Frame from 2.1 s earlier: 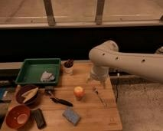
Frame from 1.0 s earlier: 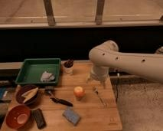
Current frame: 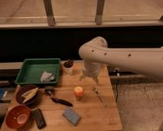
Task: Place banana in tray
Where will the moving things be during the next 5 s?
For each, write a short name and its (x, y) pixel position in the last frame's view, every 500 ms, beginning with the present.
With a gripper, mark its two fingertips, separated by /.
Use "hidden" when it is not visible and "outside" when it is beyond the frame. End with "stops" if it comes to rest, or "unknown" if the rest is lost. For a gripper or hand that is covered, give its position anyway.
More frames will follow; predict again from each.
robot's right gripper: (82, 81)/(98, 83) (61, 77)/(78, 77) (59, 77)/(75, 77) (61, 80)/(77, 80) (48, 84)/(65, 82) (30, 85)/(48, 82) (31, 87)/(48, 82) (24, 93)/(40, 87) (21, 94)/(37, 88) (26, 92)/(41, 87) (29, 91)/(44, 86)

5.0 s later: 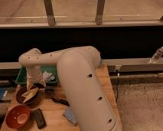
yellow peeled banana: (30, 95) (30, 95) (29, 95) (30, 90) (32, 82) (33, 73) (34, 70) (38, 65) (41, 59) (42, 56) (44, 54)
robot's right gripper: (29, 91)/(44, 86) (31, 91)/(43, 88) (33, 90)/(36, 89) (32, 88)/(33, 88) (31, 79)/(32, 79) (38, 65)/(40, 65) (38, 66)/(39, 65) (41, 61)/(43, 61) (44, 56)/(45, 56) (50, 50)/(51, 50) (48, 49)/(53, 49)

